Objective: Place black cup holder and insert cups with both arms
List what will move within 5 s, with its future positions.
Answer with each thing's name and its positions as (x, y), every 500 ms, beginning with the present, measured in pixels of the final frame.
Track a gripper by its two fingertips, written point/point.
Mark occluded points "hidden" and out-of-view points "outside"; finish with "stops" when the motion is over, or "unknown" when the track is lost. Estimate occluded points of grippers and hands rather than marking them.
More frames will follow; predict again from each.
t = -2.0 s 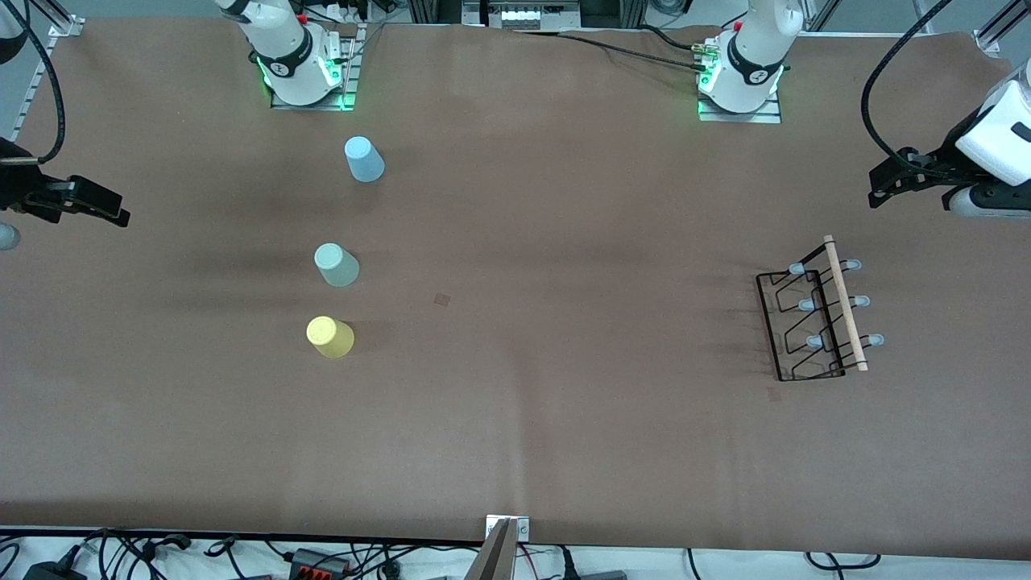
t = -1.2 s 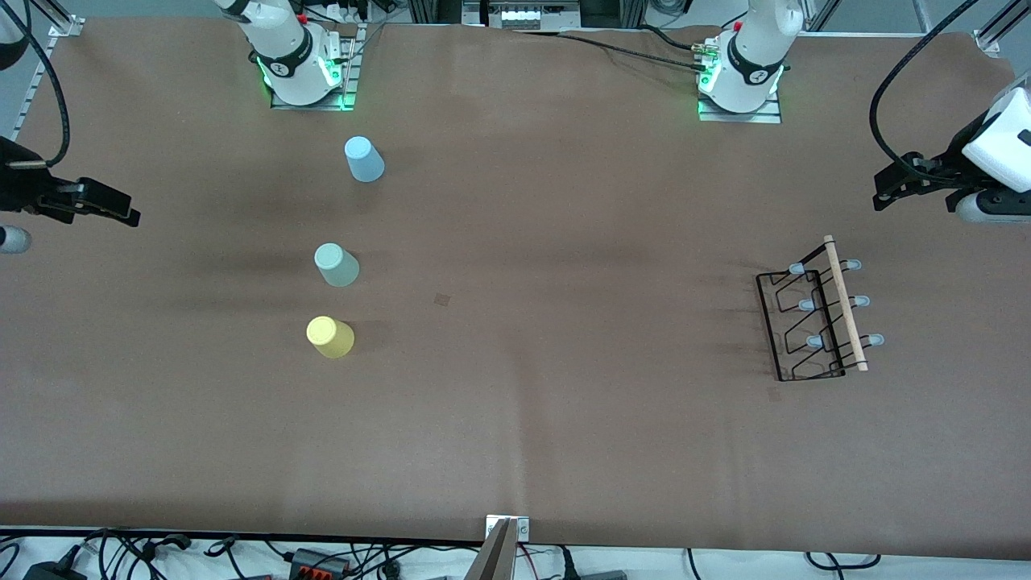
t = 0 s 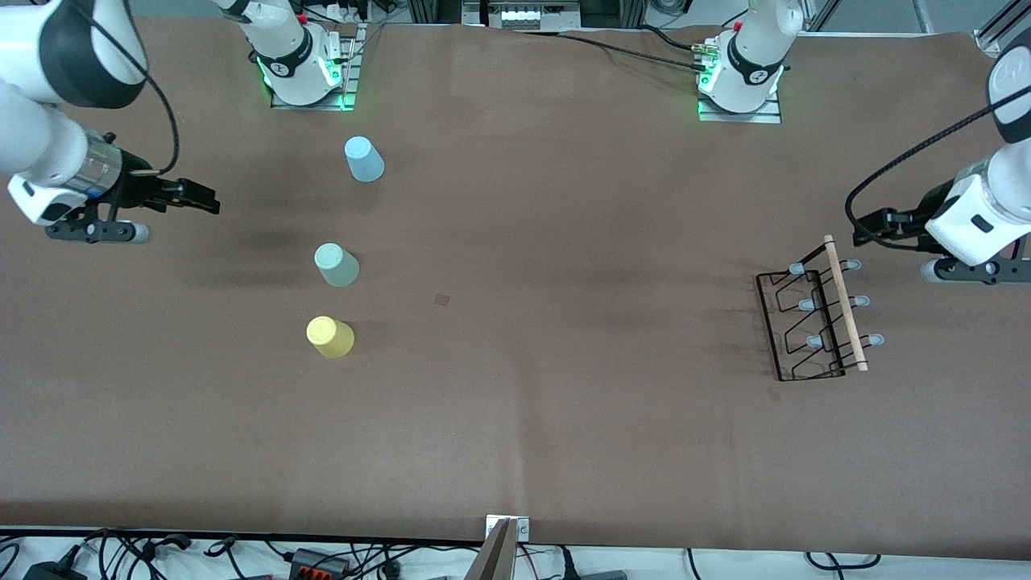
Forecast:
black wire cup holder with wooden handle: (815, 314) (815, 314) (815, 314) (813, 314) (761, 303) (708, 292) (619, 275) (523, 262) stops
robot's left gripper: (857, 242)/(917, 243) (827, 293)/(880, 296) (825, 307)/(871, 307) (836, 311)/(846, 311) (845, 314)/(853, 314) (748, 291)/(756, 294) (619, 269)/(627, 271) (525, 252)/(533, 252) (521, 259)/(529, 259) stops
robot's right gripper: (168, 208)/(216, 209) (218, 221)/(263, 222) (254, 237)/(298, 239) (269, 252)/(313, 254) (297, 269)/(338, 271) (302, 262)/(343, 264) (306, 260)/(346, 261) (307, 259)/(347, 260) (308, 264)/(348, 265) (310, 265)/(348, 267) (316, 269)/(344, 268)

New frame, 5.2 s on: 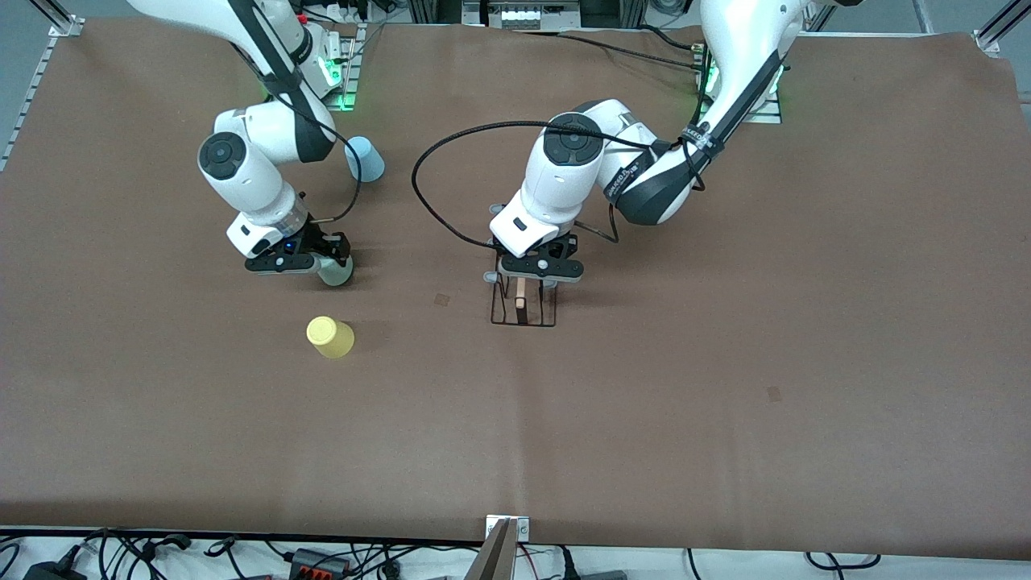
pale green cup: (333, 264) (305, 239) (382, 205) (447, 190) (480, 196) (492, 197) (497, 212) (499, 221) stops
robot's left gripper: (513, 261)/(539, 263) (571, 263)/(622, 274) (724, 242)/(783, 263) (812, 195)/(872, 218) (880, 212)/(942, 227) (902, 227)/(964, 239) (897, 226)/(957, 237) (891, 208)/(952, 219) (893, 208)/(954, 219) (889, 209)/(951, 220) (877, 209)/(942, 221)
robot's right gripper: (311, 264)/(340, 263) (279, 236)/(311, 234) (350, 202)/(383, 207) (453, 175)/(483, 184) (465, 188)/(494, 197) (474, 188)/(503, 197) (471, 193)/(507, 206) (340, 248)/(387, 258) (283, 303)/(330, 302) (296, 329)/(339, 325) (296, 335)/(338, 330)

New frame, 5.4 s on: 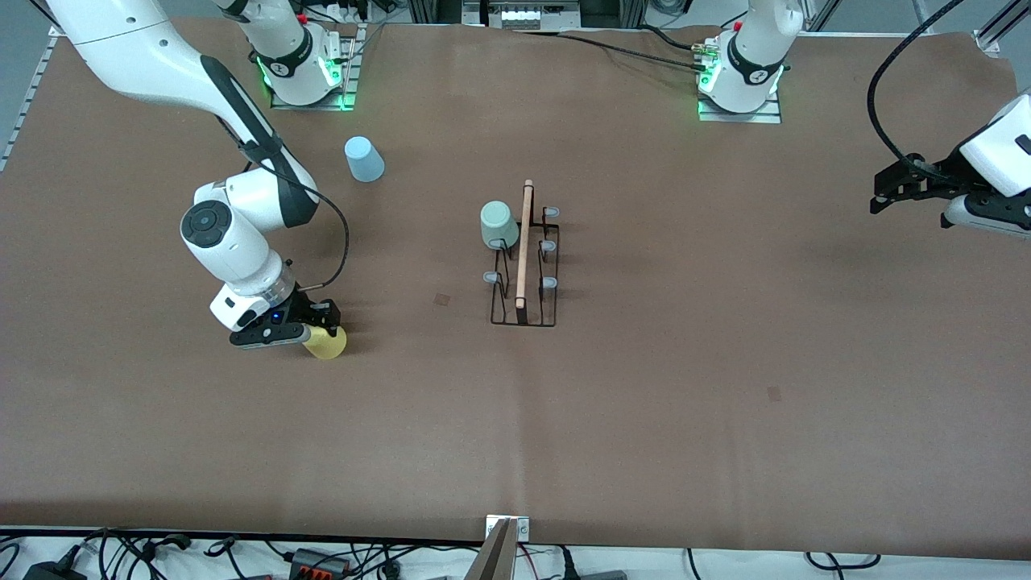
yellow cup: (324, 337) (341, 326) (367, 313) (440, 285) (480, 272) (489, 270) (493, 274) stops
robot's right gripper: (298, 338)/(332, 334) (301, 341)/(331, 337) (342, 304)/(375, 305) (439, 262)/(471, 270) (461, 262)/(491, 271) (469, 259)/(499, 267) (469, 260)/(500, 268) (434, 260)/(479, 276) (246, 238)/(300, 254) (23, 195)/(91, 208) (26, 195)/(86, 208)

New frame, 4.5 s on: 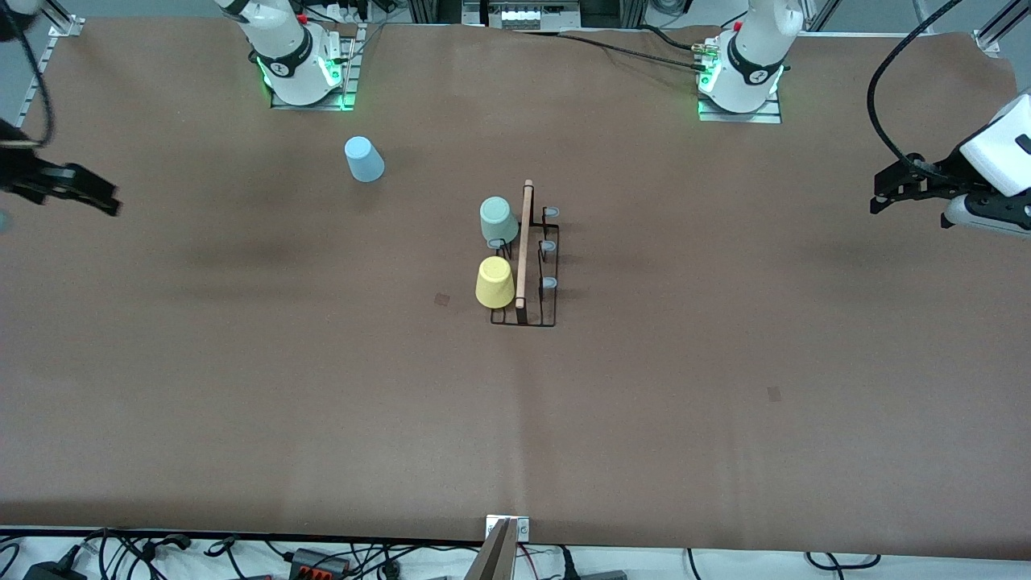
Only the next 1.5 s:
robot's right gripper: (40, 198)/(108, 209) (20, 194)/(81, 208) (47, 197)/(108, 205) (38, 200)/(102, 205)

